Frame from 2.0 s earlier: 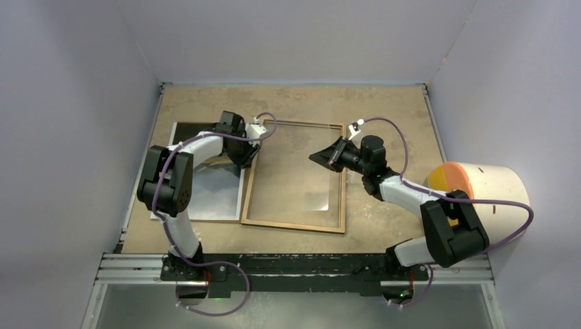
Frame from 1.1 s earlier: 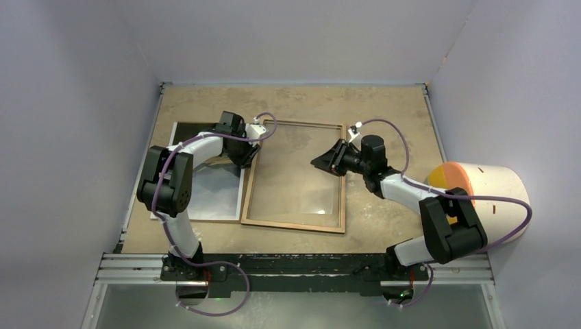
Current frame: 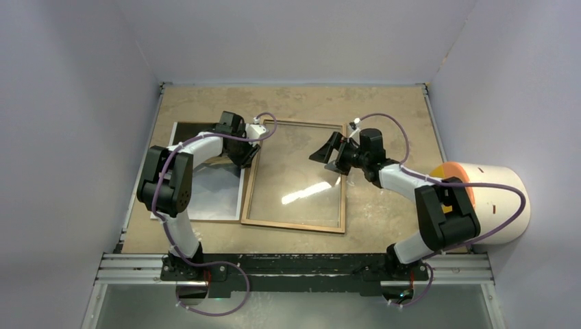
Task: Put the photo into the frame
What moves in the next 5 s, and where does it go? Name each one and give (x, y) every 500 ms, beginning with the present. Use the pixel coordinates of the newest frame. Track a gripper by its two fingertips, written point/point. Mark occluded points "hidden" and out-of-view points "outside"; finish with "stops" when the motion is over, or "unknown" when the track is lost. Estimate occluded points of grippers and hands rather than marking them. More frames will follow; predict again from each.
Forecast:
robot's right gripper: (310, 157)/(324, 166) (311, 160)/(327, 168) (314, 159)/(333, 166) (315, 163)/(335, 170) (313, 163)/(335, 168) (310, 163)/(333, 164) (313, 167)/(337, 166) (314, 167)/(338, 165) (317, 168)/(341, 166) (320, 164)/(344, 163) (328, 149)/(346, 157)

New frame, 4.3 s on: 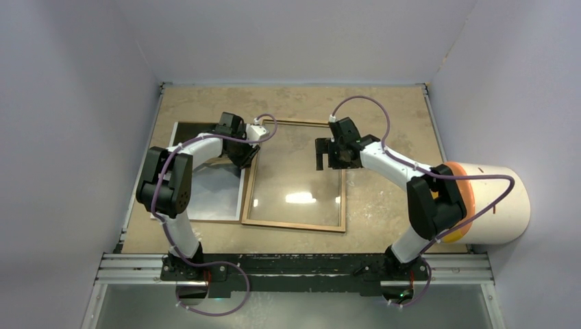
wooden picture frame: (299, 174) (305, 174) (311, 175) (312, 175) (314, 175) (316, 175) (318, 175) stops
clear pane: (299, 174) (305, 174) (311, 175) (312, 175) (314, 175) (316, 175) (318, 175) stops
landscape photo: (203, 170) (211, 169) (218, 168) (218, 168) (218, 168) (217, 168) (215, 169) (213, 170) stops
robot's left gripper: (245, 162)/(250, 167) (246, 161)/(251, 166) (260, 161)/(265, 168) (217, 146)/(228, 154) (159, 149)/(174, 154) (155, 157)/(170, 162) (164, 149)/(179, 154) (165, 149)/(179, 154) (172, 152)/(186, 158) (151, 136)/(167, 141) (152, 153)/(166, 157)
robot's right gripper: (318, 168)/(342, 166) (327, 145)/(349, 151) (322, 146)/(339, 154) (262, 134)/(284, 133) (237, 164)/(259, 161) (245, 163)/(268, 162) (243, 158)/(265, 160) (237, 159)/(258, 165) (239, 160)/(259, 166) (246, 152)/(266, 159) (240, 155)/(260, 161)

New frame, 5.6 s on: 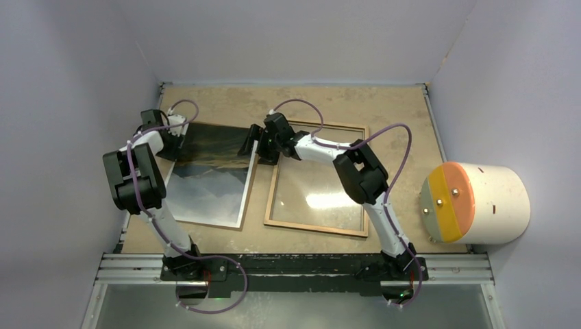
robot's right gripper: (239, 155)/(257, 163) (245, 155)/(264, 161) (251, 136)/(267, 142) (254, 138)/(269, 144) (254, 137)/(268, 142) (254, 137)/(268, 143) (253, 135)/(267, 140) (250, 138)/(266, 143) stops

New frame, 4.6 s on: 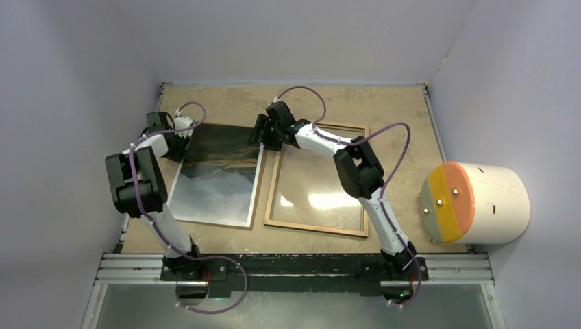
landscape photo: (220, 173) (220, 172) (214, 169) (208, 167) (200, 165) (192, 163) (190, 166) (180, 159) (189, 163) (207, 174) (221, 174)
robot's left gripper: (169, 154)/(181, 159) (169, 155)/(181, 159) (170, 154)/(182, 159) (170, 154)/(182, 159) (170, 154)/(182, 159) (173, 157)/(184, 161) (176, 159)/(187, 163) (176, 160)/(187, 163) stops
robot's right gripper: (250, 143)/(264, 148) (248, 141)/(262, 147) (243, 139)/(255, 148) (233, 142)/(242, 154) (222, 142)/(229, 157) (207, 145)/(212, 162) (212, 148)/(215, 166) (197, 130)/(196, 149) (205, 134)/(207, 152) (219, 145)/(228, 157) (243, 161)/(243, 162)

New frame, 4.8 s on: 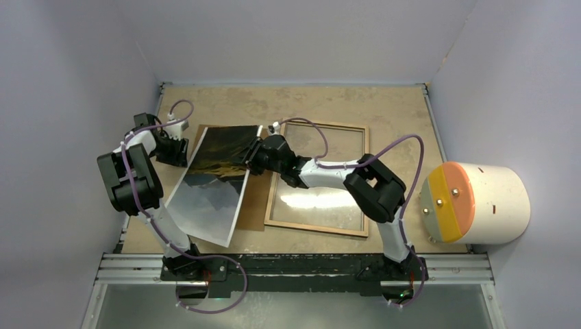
landscape photo: (216, 180) (229, 165) (283, 115) (377, 76) (378, 141) (367, 181) (339, 186) (330, 184) (324, 182) stops
robot's left gripper: (176, 163)/(187, 165) (166, 156)/(182, 159) (160, 149)/(176, 153) (164, 153)/(185, 158) (164, 155)/(186, 160) stops
robot's right gripper: (232, 159)/(237, 163) (254, 142)/(254, 142) (302, 84)/(302, 84) (387, 54)/(387, 54) (360, 117)/(360, 117) (326, 147)/(326, 147) (317, 149)/(317, 149) (313, 140)/(313, 140) (310, 139)/(310, 139) (307, 145)/(307, 145) (304, 147)/(304, 147)

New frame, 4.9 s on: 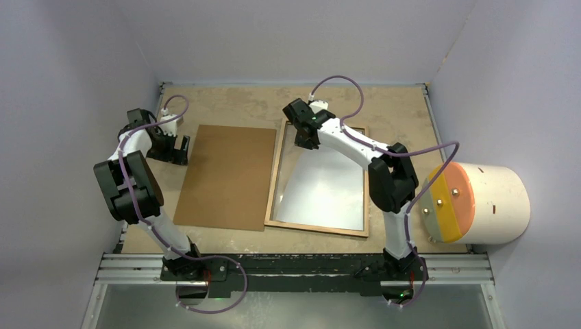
brown backing board: (228, 175) (228, 175) (228, 175) (228, 175) (228, 175) (228, 175) (229, 175) (231, 175) (227, 168) stops
robot's left gripper: (164, 158)/(187, 163) (163, 158)/(186, 163) (162, 158)/(186, 164) (162, 159)/(185, 165) (161, 160)/(184, 165) (158, 163)/(182, 169) (160, 163)/(184, 169) (169, 159)/(191, 165) (172, 158)/(191, 163) (176, 156)/(194, 162) (180, 158)/(199, 165)
robot's right gripper: (306, 145)/(306, 145) (300, 152)/(311, 155) (291, 147)/(315, 153) (288, 131)/(312, 138) (247, 154)/(271, 157) (247, 166)/(271, 169) (254, 169)/(278, 172) (250, 168)/(273, 173) (249, 154)/(267, 167) (229, 136)/(235, 149) (246, 151)/(247, 152)

